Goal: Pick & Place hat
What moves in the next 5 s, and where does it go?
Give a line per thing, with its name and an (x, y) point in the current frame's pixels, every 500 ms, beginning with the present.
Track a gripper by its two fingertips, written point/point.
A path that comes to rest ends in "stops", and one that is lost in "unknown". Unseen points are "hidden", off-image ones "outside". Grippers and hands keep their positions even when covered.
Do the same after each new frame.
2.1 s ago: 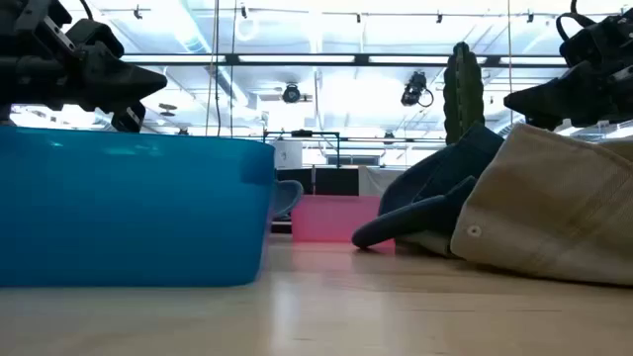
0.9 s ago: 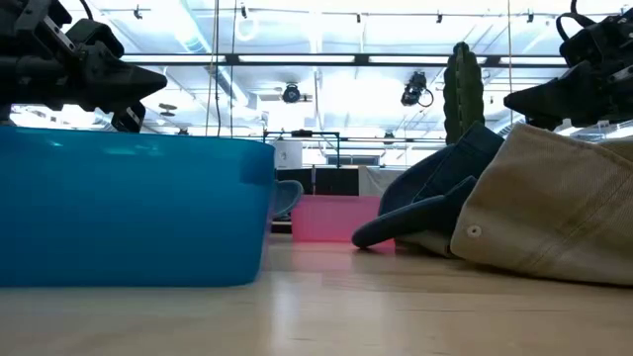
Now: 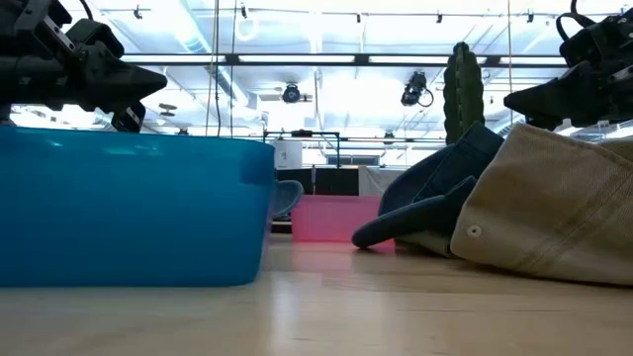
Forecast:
robot's left gripper: (178, 79)/(177, 77) (179, 79)/(178, 78) (180, 80)/(179, 79) (181, 83)/(180, 81) (181, 85)/(180, 84) (187, 85)/(187, 84) (205, 46)/(204, 45) outside outside outside outside
robot's right gripper: (506, 100)/(503, 102) (506, 100)/(503, 102) (506, 100)/(503, 102) (506, 100)/(503, 102) (506, 99)/(503, 100) (513, 31)/(510, 33) (514, 15)/(511, 19) outside outside outside outside

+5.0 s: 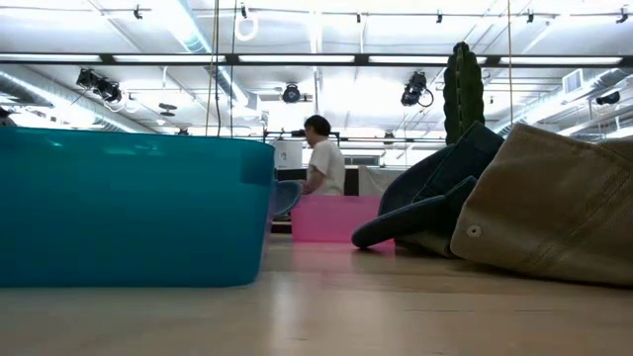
blue-grey baseball cap: (253, 210) (253, 210) (253, 210) (253, 210) (253, 210) (253, 210) (253, 210) (253, 210) (255, 195) (266, 121) (277, 46)
robot's left gripper: outside outside (229, 16)/outside (211, 76)/(239, 55) (211, 125)/(236, 117) (224, 164)/(240, 155) (227, 189)/(237, 176) (229, 190)/(235, 182) (227, 172)/(228, 171) (230, 102)/(230, 101) (259, 1)/(258, 2)

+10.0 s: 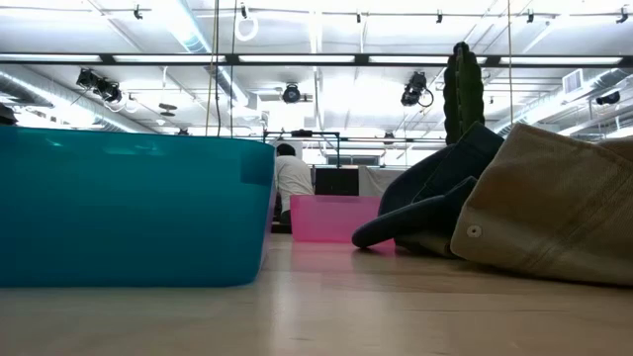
blue-grey baseball cap: hidden hidden hidden (334, 10) (324, 4) (315, 2) (320, 4) (325, 12) (339, 22) (343, 58) (338, 112)
robot's left gripper: outside outside outside outside outside outside outside outside outside (340, 2)/(341, 2) (322, 61)/(323, 61)

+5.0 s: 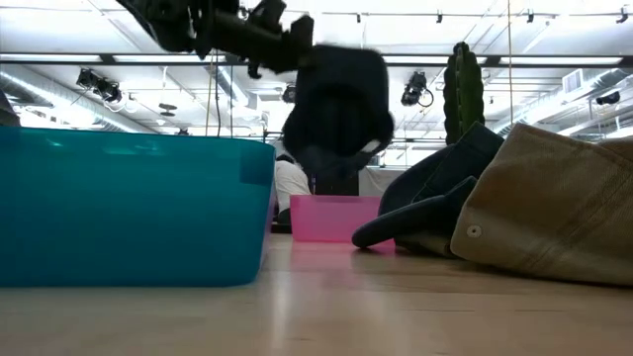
blue-grey baseball cap: (338, 112) (343, 152) (340, 172) (347, 177) (346, 183) (339, 189) (341, 188) (344, 189) (346, 191) stops
robot's left gripper: (322, 61)/(323, 61) (327, 103)/(327, 103) (325, 128)/(326, 128) (331, 126)/(331, 126) (329, 139)/(329, 139) (327, 150)/(327, 150) (328, 148)/(328, 148) (329, 155)/(329, 155) (337, 165)/(337, 166) (340, 173)/(339, 175) (334, 175)/(335, 187)

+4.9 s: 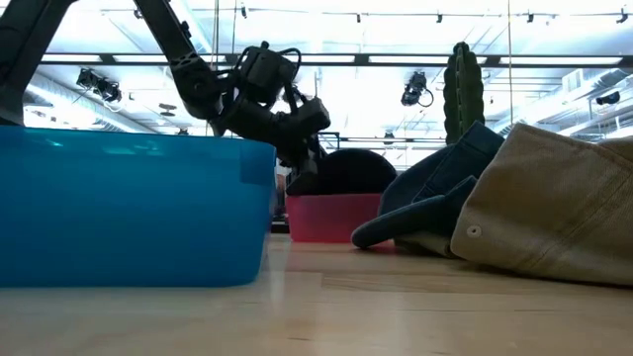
blue-grey baseball cap: (347, 194) (339, 197) (337, 209) (338, 216) stops
dark denim baseball cap: (453, 190) (455, 188) (456, 187) (456, 187) (456, 187) (456, 187) (456, 187) (456, 180) (457, 172) (443, 108) (415, 30)
robot's left gripper: (337, 173)/(338, 182) (336, 164)/(340, 182) (338, 162)/(341, 164) (331, 107)/(341, 95) outside outside outside outside outside stops
robot's right gripper: outside outside outside outside outside/(479, 2) (549, 45)/(554, 71) (559, 160)/(567, 173) (544, 192)/(559, 213) (530, 161)/(530, 162) (474, 35)/(474, 36) outside

